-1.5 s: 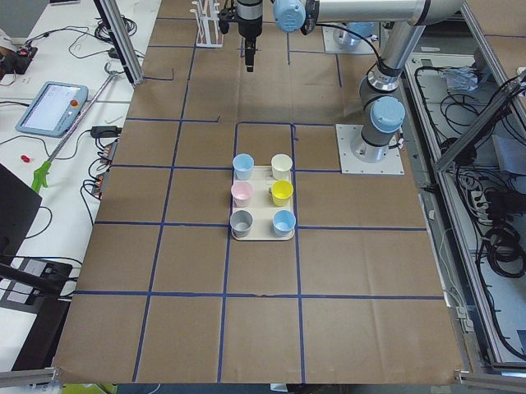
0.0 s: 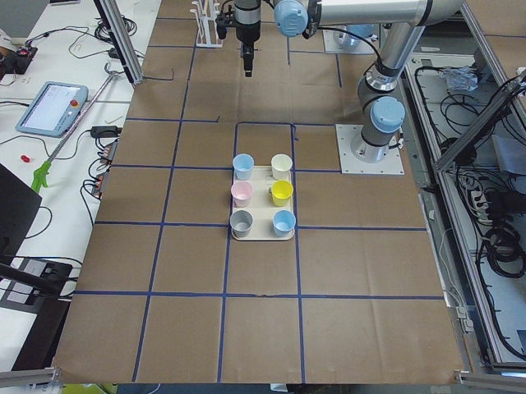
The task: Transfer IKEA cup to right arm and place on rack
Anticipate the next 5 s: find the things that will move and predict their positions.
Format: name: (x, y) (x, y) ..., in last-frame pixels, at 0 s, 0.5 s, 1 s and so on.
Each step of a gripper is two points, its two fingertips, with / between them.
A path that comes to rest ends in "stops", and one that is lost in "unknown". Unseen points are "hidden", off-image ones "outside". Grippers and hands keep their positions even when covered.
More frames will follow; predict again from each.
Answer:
light blue cup: (243, 167) (243, 167) (243, 167) (243, 167) (243, 167) (243, 167) (243, 167) (243, 168) (243, 169) (236, 162) (221, 142)
robot's left gripper: (249, 77)/(249, 60) (246, 83)/(247, 66) (240, 110)/(241, 91) (239, 138)/(240, 118) (240, 151)/(239, 131) (242, 159)/(242, 141) (245, 165)/(246, 146) (244, 166)/(245, 149) (244, 161)/(244, 158) (237, 153)/(237, 153) (225, 134)/(225, 134)

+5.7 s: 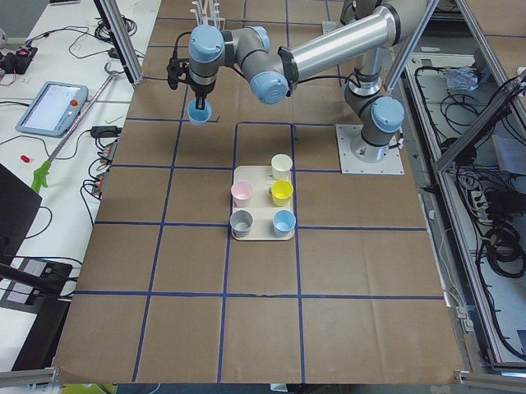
light blue cup: (199, 112) (179, 83) (178, 58) (194, 37) (208, 28) (217, 24) (223, 23) (227, 23) stops
robot's left gripper: (200, 103)/(200, 102) (180, 77)/(180, 76) (182, 42)/(182, 41) (205, 32)/(205, 31) (222, 23)/(222, 22) (229, 20)/(230, 20) (236, 20)/(236, 20) stops
robot's right gripper: outside outside outside/(247, 3) outside/(250, 3) outside/(249, 11) outside/(244, 16) outside/(239, 18) (225, 5)/(236, 23) (224, 9)/(235, 27) (221, 11)/(233, 29) (220, 14)/(231, 31)

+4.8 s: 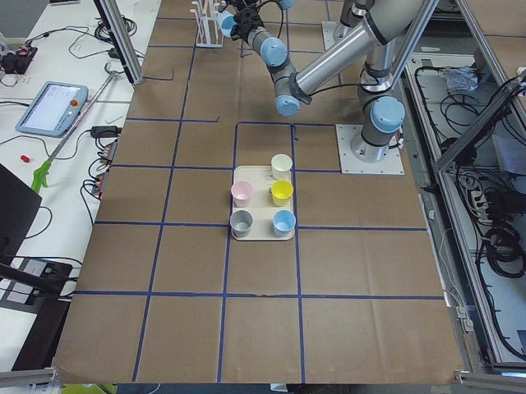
light blue cup: (227, 23) (227, 23) (226, 23) (225, 22) (224, 21) hidden hidden hidden hidden (191, 1) (193, 4)
robot's left gripper: (237, 21)/(237, 20) (236, 21)/(237, 21) (236, 20)/(237, 20) (231, 22)/(239, 17) (223, 31)/(241, 18) (206, 56)/(222, 39) (195, 74)/(203, 54) (215, 74)/(219, 56) (245, 75)/(246, 58) (250, 90)/(251, 73) (262, 124)/(260, 104)
robot's right gripper: (220, 13)/(232, 31) (220, 15)/(230, 30) (220, 16)/(228, 29) (220, 16)/(228, 29) (215, 10)/(223, 24) (208, 1)/(214, 13) outside/(205, 1) outside outside outside outside

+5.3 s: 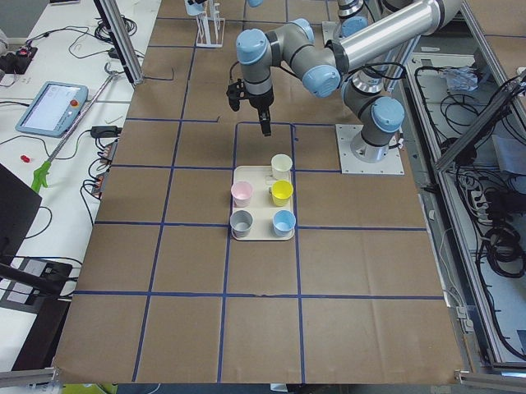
light blue cup: (195, 6) (195, 14) stops
cream cup: (281, 167) (281, 167) (281, 167) (281, 167) (281, 167) (281, 168) (276, 167) (269, 164) (255, 157) (226, 135) (194, 109)
robot's left gripper: (268, 135)/(265, 115) (278, 147)/(275, 127) (281, 153)/(279, 133) (281, 161)/(280, 143) (283, 166)/(283, 148) (284, 163)/(283, 154) (283, 159)/(283, 159) (273, 157)/(273, 156) (258, 148)/(258, 147) (229, 136)/(230, 135) (194, 102)/(194, 101)
robot's right gripper: (190, 3)/outside (191, 4)/outside outside outside outside outside outside outside/(212, 1) stops

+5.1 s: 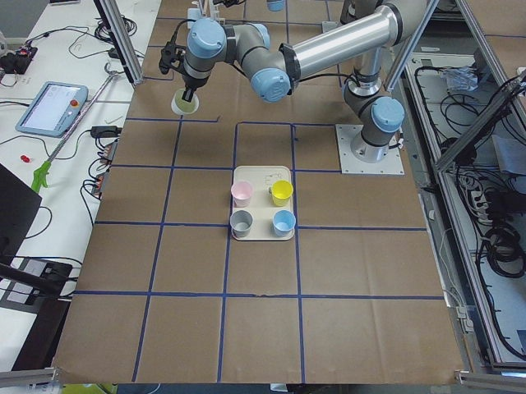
cream cup: (185, 102) (184, 71) (187, 46) (206, 39) (213, 34) (216, 31) (219, 28) stops
robot's left gripper: (189, 93)/(189, 92) (183, 55)/(184, 55) (198, 43)/(199, 43) (219, 38)/(219, 38) (226, 32)/(226, 31) (229, 28)/(230, 28) stops
robot's right gripper: outside/(213, 3) outside/(213, 4) outside/(213, 4) outside/(214, 4) outside/(216, 9) outside/(219, 19) (213, 6)/(224, 26) (215, 9)/(225, 29) (215, 11)/(225, 31) (212, 14)/(223, 34) (211, 17)/(222, 35)

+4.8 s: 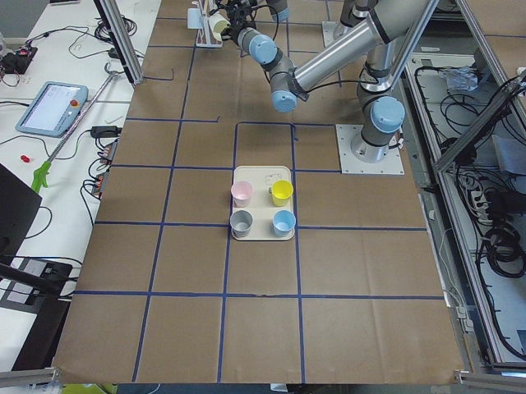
cream cup: (219, 27) (219, 27) (219, 27) (219, 26) (219, 26) (213, 19) (205, 9) hidden hidden hidden hidden
robot's left gripper: (229, 27)/(230, 27) (229, 26)/(230, 26) (229, 26)/(230, 26) (224, 28)/(236, 24) (218, 32)/(238, 23) (205, 48)/(224, 37) (194, 73)/(209, 60) (188, 84)/(200, 69) (198, 83)/(205, 66) (224, 77)/(226, 60) (234, 76)/(235, 59)
robot's right gripper: (211, 16)/(222, 35) (211, 18)/(220, 35) (211, 19)/(219, 33) (211, 19)/(219, 33) (211, 18)/(219, 32) (207, 14)/(214, 28) outside/(202, 8) outside outside outside outside

